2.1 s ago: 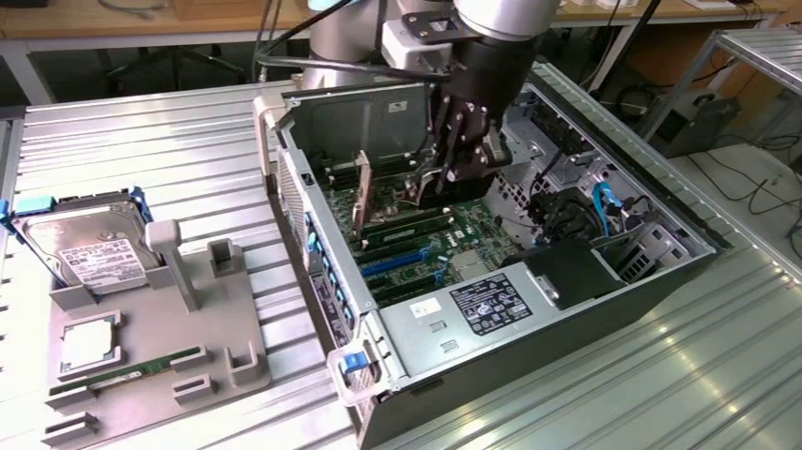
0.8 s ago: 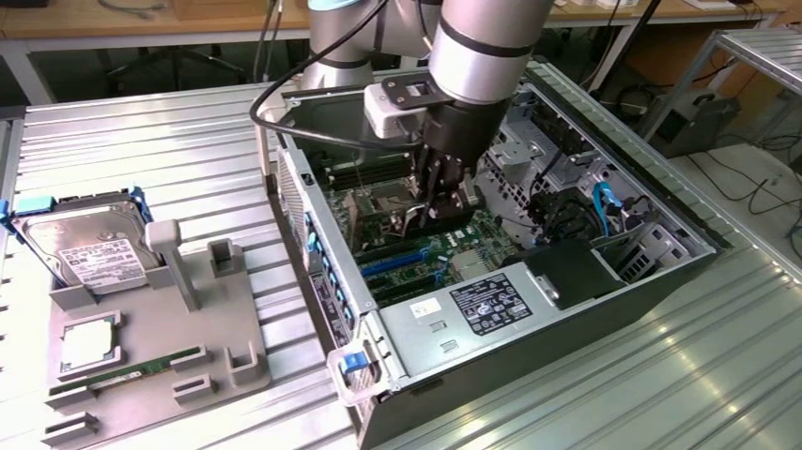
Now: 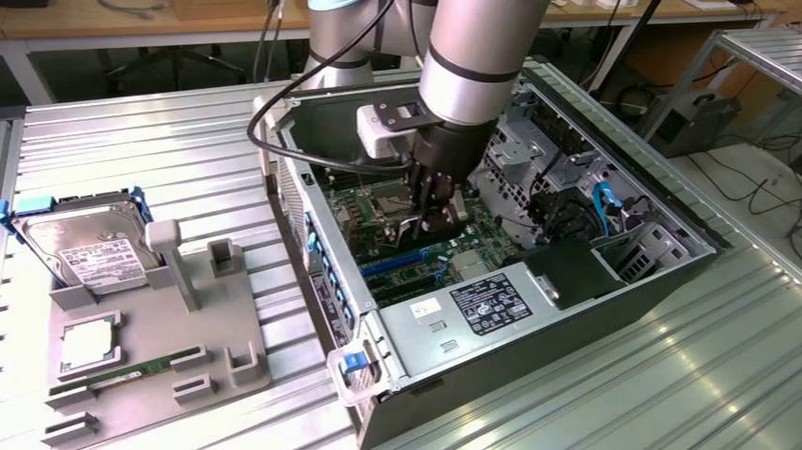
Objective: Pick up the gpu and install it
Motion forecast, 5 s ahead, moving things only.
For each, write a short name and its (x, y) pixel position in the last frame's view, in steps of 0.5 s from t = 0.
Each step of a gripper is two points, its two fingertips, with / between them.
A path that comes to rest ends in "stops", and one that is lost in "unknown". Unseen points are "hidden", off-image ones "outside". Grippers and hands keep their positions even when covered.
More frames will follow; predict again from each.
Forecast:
black graphics card: (410, 233) (407, 239) (406, 241) (406, 241) (405, 241) stops
black two-finger gripper: (421, 233)/(419, 224) (417, 239)/(415, 230) (416, 241)/(414, 232) (416, 241)/(413, 233) (415, 241)/(412, 233) (414, 242)/(411, 234) (412, 243)/(410, 234) stops

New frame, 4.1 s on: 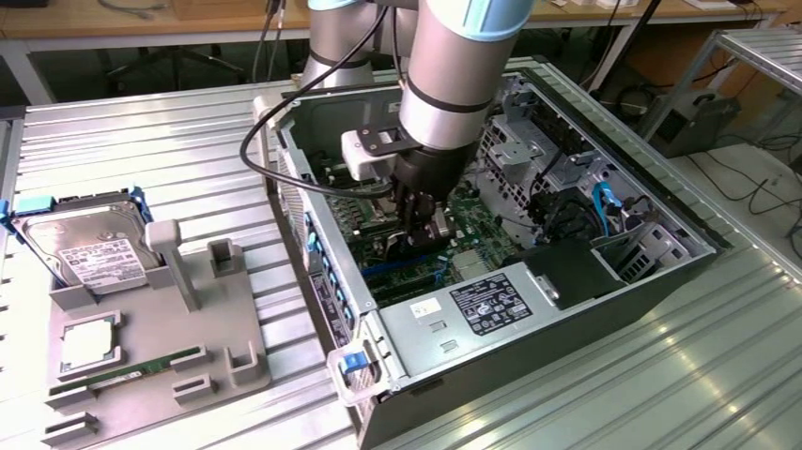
black two-finger gripper: (410, 245)/(407, 236) (409, 246)/(407, 237) (409, 247)/(406, 238) (408, 248)/(406, 239) (407, 248)/(405, 240) (408, 250)/(404, 238) (408, 252)/(403, 234) (409, 247)/(403, 229) (410, 241)/(403, 222) (410, 232)/(403, 213) (407, 228)/(402, 215)

